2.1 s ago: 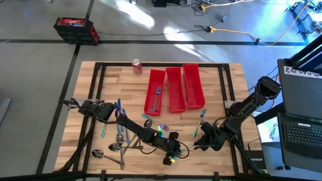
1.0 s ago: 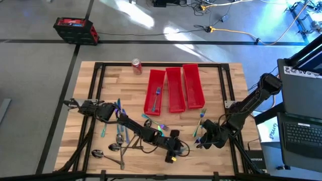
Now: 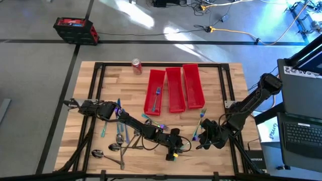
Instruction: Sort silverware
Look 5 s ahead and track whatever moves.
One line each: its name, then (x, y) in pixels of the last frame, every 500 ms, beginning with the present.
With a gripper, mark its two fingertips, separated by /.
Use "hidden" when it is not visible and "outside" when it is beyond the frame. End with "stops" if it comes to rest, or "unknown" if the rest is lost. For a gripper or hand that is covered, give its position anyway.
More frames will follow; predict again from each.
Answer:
iridescent fork: (189, 143) (189, 142) (189, 142) (189, 140) (189, 139) (189, 138) (189, 138) (189, 138) (191, 136) (193, 130) (192, 126)
robot's left gripper: (183, 145)/(182, 151) (183, 145)/(182, 151) (183, 147)/(183, 149) (185, 144)/(184, 146) (186, 142)/(185, 144) (187, 140)/(187, 142) (187, 141)/(187, 141) (187, 140)/(187, 140) (187, 138)/(187, 138) (191, 132)/(191, 132) (190, 126)/(190, 126)
robot's right gripper: (199, 137)/(199, 137) (200, 136)/(200, 136) (200, 136)/(200, 136) (199, 136)/(199, 136) (199, 134)/(199, 134) (199, 133)/(199, 133) (199, 133)/(199, 133) (200, 134)/(200, 134) (199, 134)/(201, 129) (203, 128)/(205, 122) (204, 130)/(206, 124)

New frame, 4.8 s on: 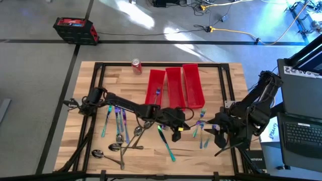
iridescent fork: (193, 126) (192, 126) (192, 126) (193, 124) (186, 119) (169, 105) (158, 92) (154, 88) (152, 87) (156, 89) (155, 89)
robot's left gripper: (190, 126)/(190, 126) (190, 126)/(190, 126) (190, 125)/(190, 125) (190, 125)/(190, 125) (184, 120)/(184, 120) (170, 105)/(170, 105) (158, 91)/(158, 91) (155, 92)/(155, 92) (153, 90)/(153, 90) (158, 93)/(158, 93) (154, 93)/(154, 93)
robot's right gripper: (205, 130)/(206, 124) (204, 130)/(206, 124) (204, 130)/(206, 124) (209, 126)/(211, 120) (211, 126)/(213, 120) (210, 125)/(212, 119) (209, 123)/(211, 118) stops

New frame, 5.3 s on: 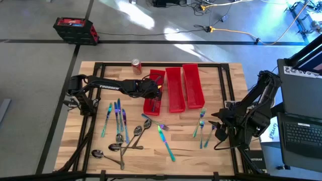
iridescent fork: (155, 89) (156, 97) stops
robot's left gripper: (155, 93)/(155, 93) (154, 93)/(155, 94) (157, 92)/(158, 92) (157, 92)/(158, 92) (160, 88)/(161, 89) (167, 109)/(167, 111) (170, 125)/(170, 127) (162, 125)/(162, 127) (156, 124)/(156, 125) (157, 121)/(156, 122) (157, 120)/(156, 121)
robot's right gripper: (209, 121)/(211, 116) (209, 122)/(211, 116) (209, 122)/(211, 116) (209, 122)/(211, 116) (209, 123)/(211, 117) (212, 121)/(216, 117) (207, 122)/(212, 119) (185, 123)/(189, 121) (171, 129)/(174, 128) (169, 129)/(173, 129) (167, 130)/(170, 129)

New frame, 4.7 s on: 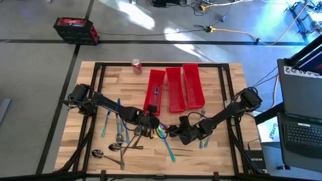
robot's right gripper: (167, 129)/(171, 129) (166, 129)/(169, 129) (165, 127)/(168, 127) (164, 128)/(168, 128) (165, 129)/(167, 130) (167, 130)/(167, 130) (165, 129)/(169, 130) (161, 131)/(164, 133) (163, 128)/(166, 130) stops

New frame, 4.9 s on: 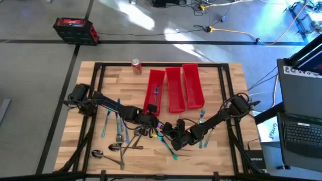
iridescent fork: (153, 122) (153, 122) (153, 122) (156, 125) (158, 129) stops
silver spoon: (142, 132) (142, 132) (142, 132) (142, 136) (142, 140) stops
robot's left gripper: (156, 120)/(155, 121) (156, 120)/(155, 121) (156, 120)/(155, 121) (156, 120)/(155, 121) (158, 121)/(157, 122) (156, 121)/(156, 123) (147, 120)/(146, 125) (144, 124)/(144, 131) (144, 124)/(146, 129) (145, 126)/(147, 131) (144, 129)/(146, 134)
robot's right gripper: (164, 129)/(166, 130) (165, 129)/(165, 129) (166, 129)/(166, 129) (171, 132)/(171, 132) stops

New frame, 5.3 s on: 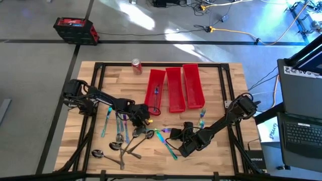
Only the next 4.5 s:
robot's left gripper: (145, 130)/(146, 133) (146, 131)/(146, 132) (146, 131)/(146, 132) (145, 131)/(146, 134) (146, 131)/(146, 135) (145, 133)/(146, 138) (144, 136)/(144, 137) stops

